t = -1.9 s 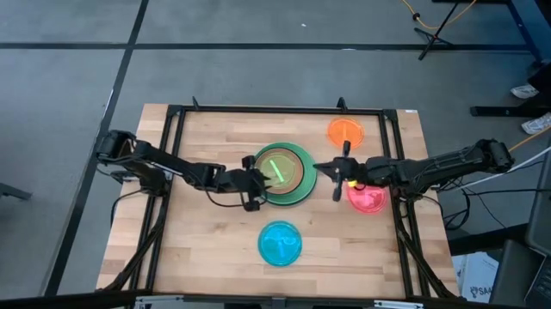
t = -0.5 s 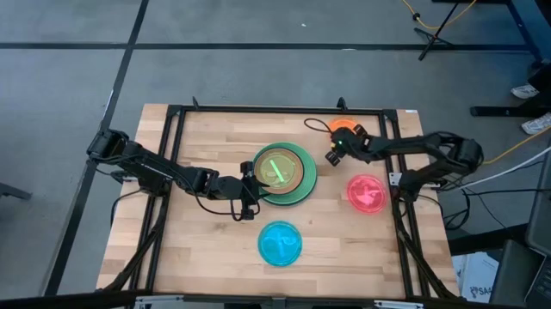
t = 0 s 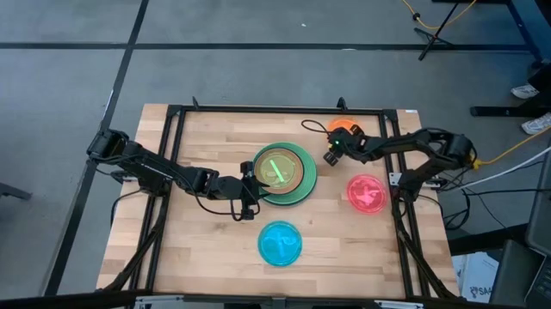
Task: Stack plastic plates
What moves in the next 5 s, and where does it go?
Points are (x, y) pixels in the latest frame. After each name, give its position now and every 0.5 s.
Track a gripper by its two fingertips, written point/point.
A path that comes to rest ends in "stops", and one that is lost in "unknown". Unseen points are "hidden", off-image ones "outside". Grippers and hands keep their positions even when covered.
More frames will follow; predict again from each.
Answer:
orange plastic plate: (345, 133) (347, 131) (341, 130) (319, 131) (295, 151) (286, 163) (281, 167) stops
robot's right gripper: (333, 144)/(338, 140) (334, 143)/(335, 142) (330, 141)/(330, 141) (315, 144)/(315, 144) (298, 168)/(298, 168) (296, 174)/(296, 174) (284, 179)/(284, 179) (285, 182)/(285, 182) (287, 184)/(287, 177) (310, 183)/(309, 176) (337, 188)/(338, 181)

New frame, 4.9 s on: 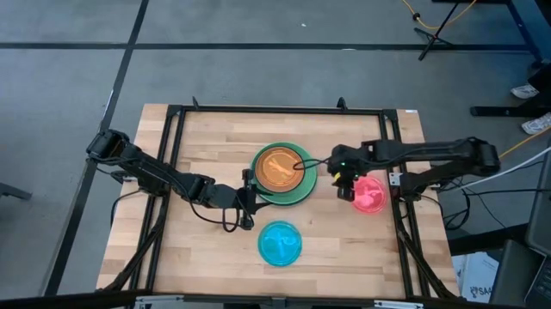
pink plastic plate: (367, 194) (367, 194) (367, 194) (367, 194) (366, 192) (361, 182) (358, 177) (350, 170) (331, 160) (294, 168) (284, 168)
robot's right gripper: (333, 185)/(334, 178) (343, 200)/(345, 193) (346, 202)/(350, 196) (347, 203)/(351, 197) (347, 199)/(351, 194) (349, 195)/(349, 195) (350, 192)/(350, 192) (346, 183)/(346, 183) (332, 177)/(332, 177) (302, 185)/(302, 185) (291, 185)/(291, 185)

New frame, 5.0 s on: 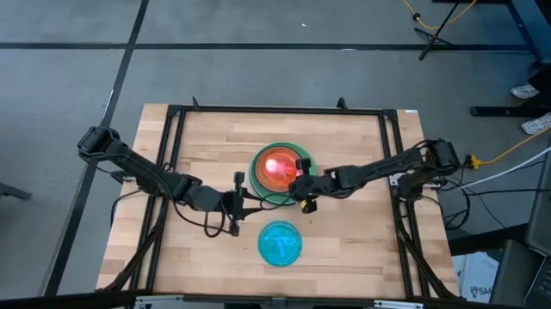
blue plastic plate: (280, 243) (280, 243) (280, 243) (280, 243) (280, 243) (280, 243) (280, 243) (283, 244) (286, 245) (288, 242) (290, 229)
robot's left gripper: (266, 201)/(265, 208) (266, 201)/(265, 208) (266, 201)/(265, 208) (264, 201)/(264, 208) (264, 201)/(263, 208) (260, 208)/(259, 215) stops
robot's right gripper: (291, 185)/(291, 185) (290, 184)/(290, 184) (291, 187)/(290, 182) (290, 207)/(290, 201) (287, 217)/(287, 211) (287, 223)/(287, 217) (286, 225)/(287, 220) (287, 224)/(287, 223) (287, 224)/(287, 224) (289, 220)/(289, 220) (292, 207)/(292, 207)

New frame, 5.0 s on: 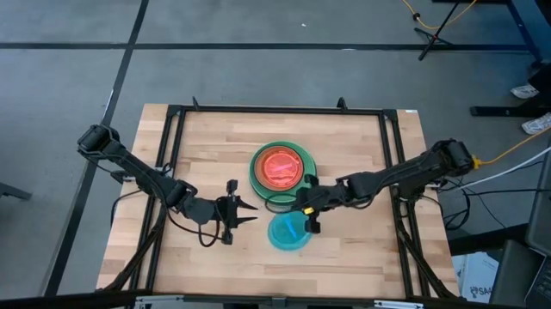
blue plastic plate: (290, 229) (286, 193) (283, 169) (282, 167) (282, 168) stops
robot's left gripper: (258, 210)/(257, 217) (258, 210)/(257, 217) (258, 210)/(257, 217) (258, 210)/(258, 217) (258, 210)/(258, 217) (258, 211)/(257, 218) (259, 210)/(258, 217) (263, 200)/(262, 207) (261, 179)/(261, 186) (242, 168)/(242, 174) (228, 164)/(229, 170)
robot's right gripper: (292, 207)/(292, 207) (293, 173)/(293, 173) (293, 147)/(293, 147) (291, 150)/(291, 150) (290, 151)/(290, 151) (292, 152)/(294, 148) (306, 152)/(308, 145) (323, 160)/(325, 154) (334, 163)/(335, 157) (340, 166)/(341, 159) (344, 165)/(345, 159)

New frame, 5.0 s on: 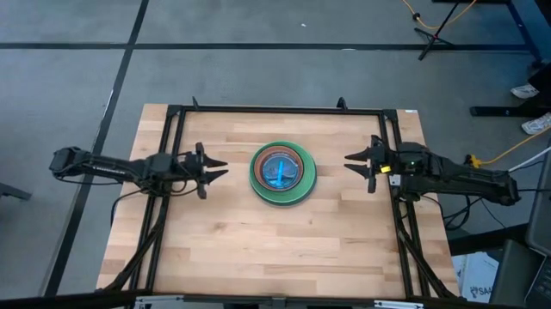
robot's left gripper: (228, 164)/(229, 170) (223, 164)/(223, 169) (218, 171)/(218, 172) stops
robot's right gripper: (344, 165)/(345, 159) (344, 165)/(345, 159) (344, 166)/(344, 159) (337, 173)/(338, 167) (339, 172)/(339, 171) (346, 166)/(346, 166) stops

